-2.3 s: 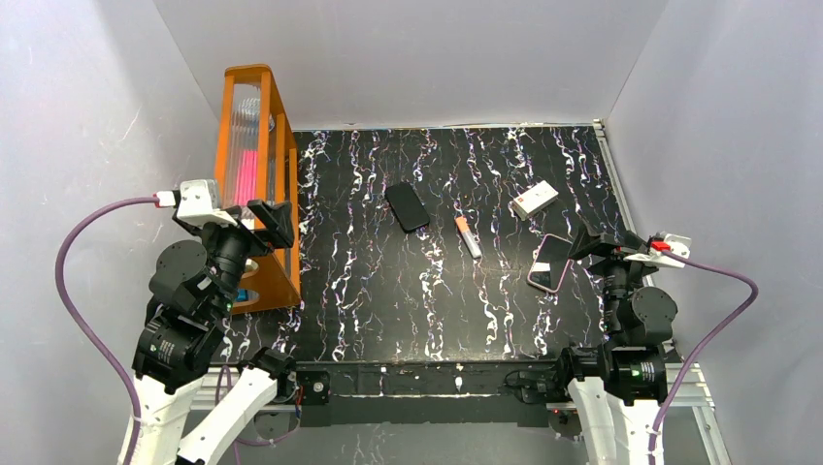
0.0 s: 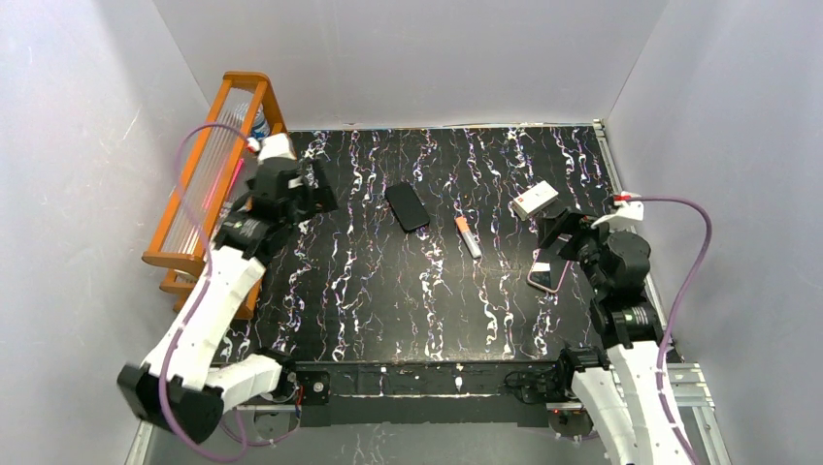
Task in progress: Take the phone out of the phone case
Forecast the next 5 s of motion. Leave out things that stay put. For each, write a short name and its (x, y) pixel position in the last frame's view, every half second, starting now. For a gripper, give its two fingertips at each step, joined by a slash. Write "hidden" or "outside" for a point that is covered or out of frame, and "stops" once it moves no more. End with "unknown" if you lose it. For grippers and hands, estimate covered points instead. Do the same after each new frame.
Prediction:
black phone: (408, 207) (408, 207) (408, 207) (408, 207) (406, 217) (401, 239) (400, 248) (403, 246) (416, 241) (435, 231) (443, 231)
black phone case: (408, 207) (408, 207) (408, 207) (408, 207) (406, 217) (401, 239) (400, 248) (403, 246) (416, 241) (435, 231) (443, 231)
robot's left gripper: (294, 205)/(332, 192) (376, 209)/(411, 203) (388, 208)/(419, 198) (391, 207)/(420, 197) (390, 216)/(413, 208) (389, 241)/(413, 234) (391, 247)/(412, 237) (392, 252)/(413, 240) (391, 239)/(415, 228) (396, 221)/(422, 216) (425, 217)/(440, 218)
robot's right gripper: (539, 218)/(573, 226) (526, 226)/(558, 236) (526, 227)/(559, 237) (524, 228)/(557, 237) (509, 238)/(539, 244) (457, 263)/(481, 267) (424, 275)/(443, 279) (403, 260)/(413, 261) (410, 255)/(412, 255) (446, 249)/(448, 249) (453, 249)/(453, 249)

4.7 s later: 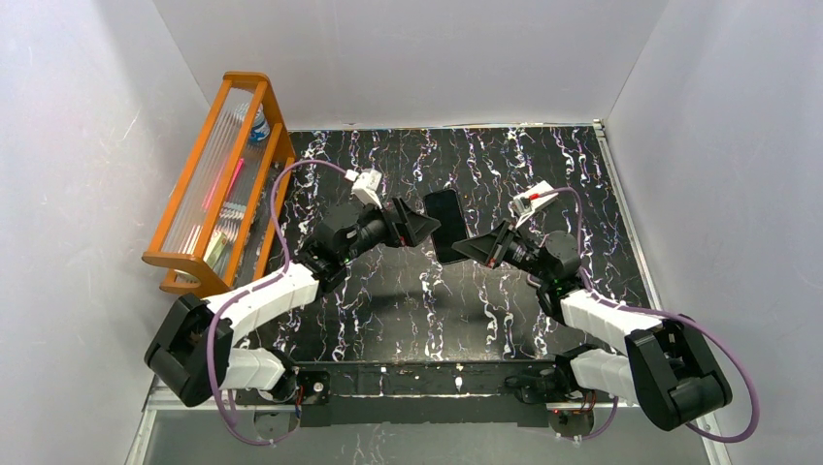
black phone: (446, 226) (441, 235) (439, 232) (430, 227) (424, 217) (423, 216) (419, 214) (414, 213) (410, 213) (399, 211) (401, 222)
black phone case: (446, 226) (441, 235) (439, 232) (430, 227) (424, 217) (423, 216) (419, 214) (414, 213) (410, 213) (399, 211) (401, 222)
robot's left gripper: (416, 220)/(438, 220) (435, 221)/(442, 222) (440, 217)/(441, 217) (424, 214)/(424, 213) (414, 203)/(414, 203) (413, 204)/(413, 203) (408, 204)/(408, 203) (406, 204)/(405, 203) (402, 202)/(402, 201) (394, 199)/(394, 198) (400, 210)/(401, 210)
robot's right gripper: (453, 244)/(454, 244) (451, 253)/(451, 252) (448, 249)/(448, 247) (440, 249)/(442, 243) (433, 255)/(434, 249) (431, 253)/(432, 249) (429, 249)/(429, 248) (424, 249)/(425, 247) (422, 248)/(423, 245) (427, 267)/(437, 246) (427, 270)/(433, 244)

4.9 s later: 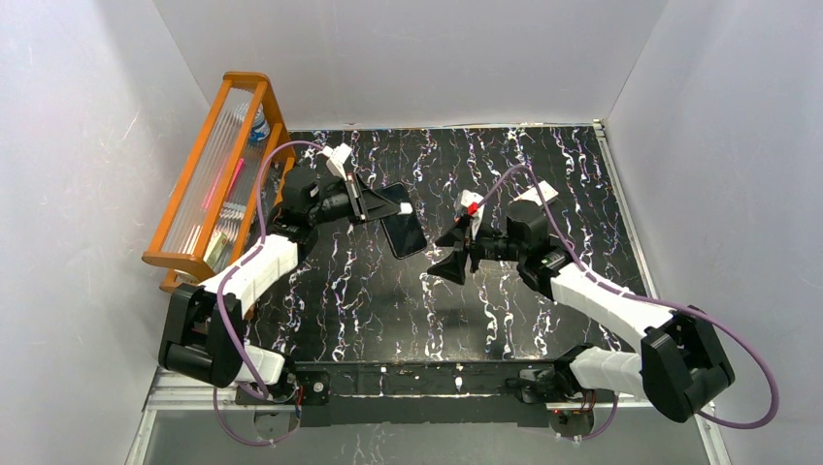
black phone: (401, 221) (399, 231) (401, 236) (401, 240) (402, 241) (399, 239) (396, 233) (392, 220) (394, 220) (397, 216) (405, 212)
black phone case: (401, 221) (399, 231) (401, 236) (401, 240) (402, 241) (399, 239) (396, 233) (392, 220) (394, 220) (397, 216) (405, 212)
robot's left gripper: (400, 208)/(401, 208) (400, 220)/(401, 220) (403, 226)/(404, 227) (405, 229)/(405, 229) (406, 230)/(407, 230) (406, 226)/(407, 227) (403, 220)/(403, 220) (398, 206)/(398, 206) (398, 205)/(399, 205) (399, 202)/(399, 201) (393, 201)/(404, 195)
robot's right gripper: (427, 270)/(435, 244) (423, 274)/(425, 250) (420, 273)/(418, 252) (419, 278)/(415, 261) (417, 277)/(415, 271) (409, 275)/(407, 268) (407, 268)/(407, 261) (408, 258)/(409, 249) (408, 243)/(410, 235) (409, 238)/(410, 234) (414, 231)/(415, 231)

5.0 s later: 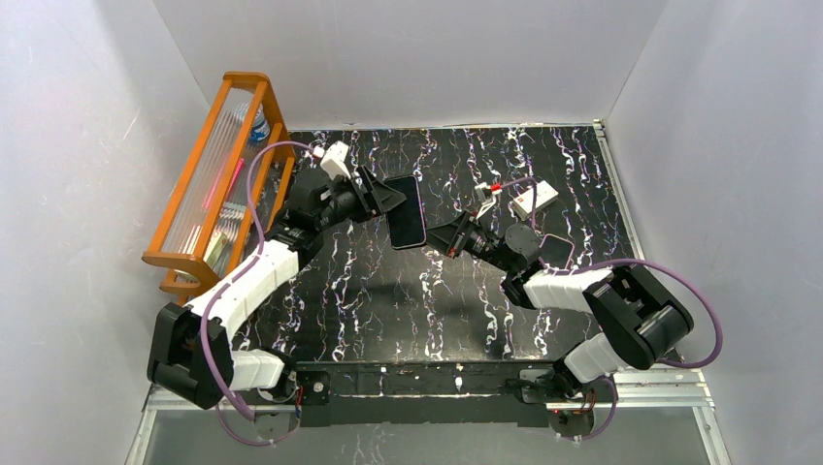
black phone: (405, 212) (410, 223) (411, 235) (412, 233) (413, 234) (416, 238) (410, 235) hidden hidden (390, 226) (390, 224)
black phone case: (405, 212) (410, 223) (411, 235) (412, 233) (413, 234) (416, 238) (416, 229) (427, 210) (430, 212) (432, 215) (433, 220)
robot's left gripper: (390, 201)/(403, 195) (391, 220)/(416, 229) (401, 231)/(422, 252) (407, 232)/(422, 249) (404, 235)/(416, 249) (404, 244)/(404, 245) (396, 241)/(397, 242) (388, 238)/(389, 238) (378, 235)/(378, 236) (383, 230)/(383, 231) (378, 237)/(385, 246)
robot's right gripper: (415, 232)/(416, 231) (418, 240)/(420, 241) (418, 244)/(420, 245) (418, 244)/(420, 246) (417, 245)/(419, 247) (417, 246)/(419, 247) (411, 239)/(413, 241) (437, 221)/(439, 223) (443, 221)/(445, 223) (441, 229)/(443, 231) (442, 233)/(444, 235)

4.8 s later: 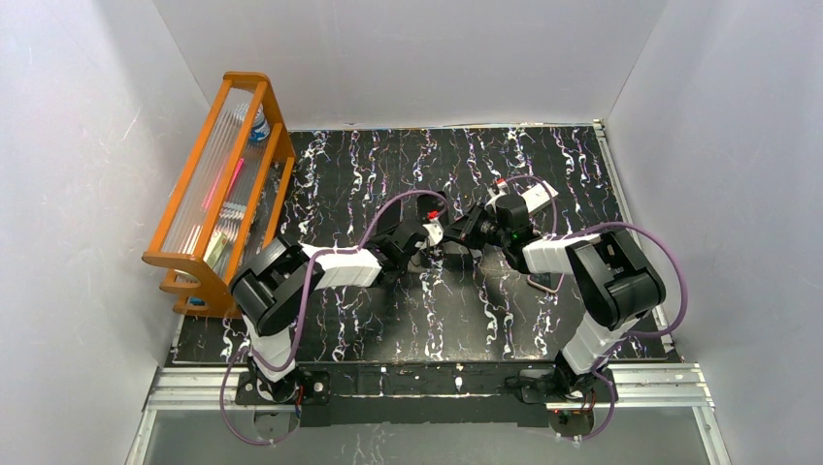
robot's left gripper: (381, 234)/(386, 240) (377, 232)/(390, 248) (382, 234)/(400, 255) (349, 201)/(385, 211) (326, 197)/(365, 199) (311, 196)/(352, 196) (295, 201)/(337, 198) stops
robot's right gripper: (442, 231)/(444, 233) (442, 237)/(444, 239) (442, 236)/(444, 238) (436, 227)/(438, 228) (423, 233)/(429, 237) (417, 229)/(437, 236) (452, 235)/(485, 237) (549, 241)/(580, 262) (539, 253)/(570, 270) (535, 254)/(566, 269) (536, 255)/(564, 268)

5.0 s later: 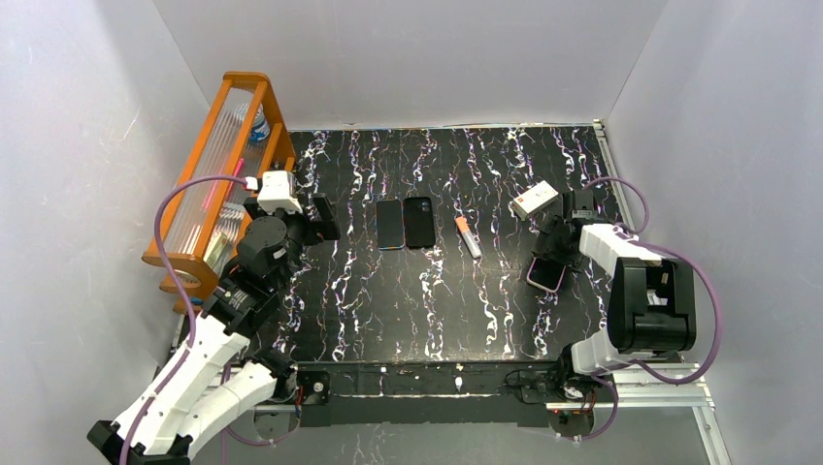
phone in pink case: (550, 262) (521, 262) (460, 253) (435, 253) (419, 251) (422, 239) (410, 219) (414, 213) stops
robot's left gripper: (293, 205)/(334, 201) (335, 218)/(371, 217) (374, 240)/(401, 233) (396, 240)/(416, 233) (412, 244)/(419, 241) (414, 233)/(415, 232) (401, 213)/(402, 212) (406, 207)/(407, 206) stops
robot's right gripper: (536, 255)/(563, 268) (507, 255)/(532, 265) (447, 253)/(471, 248) (415, 267)/(435, 251) (406, 259)/(424, 241) (414, 244)/(434, 229) (439, 240)/(457, 237) (430, 247)/(438, 244) (429, 242)/(432, 240) (429, 242)/(430, 240) (425, 249)/(426, 246)

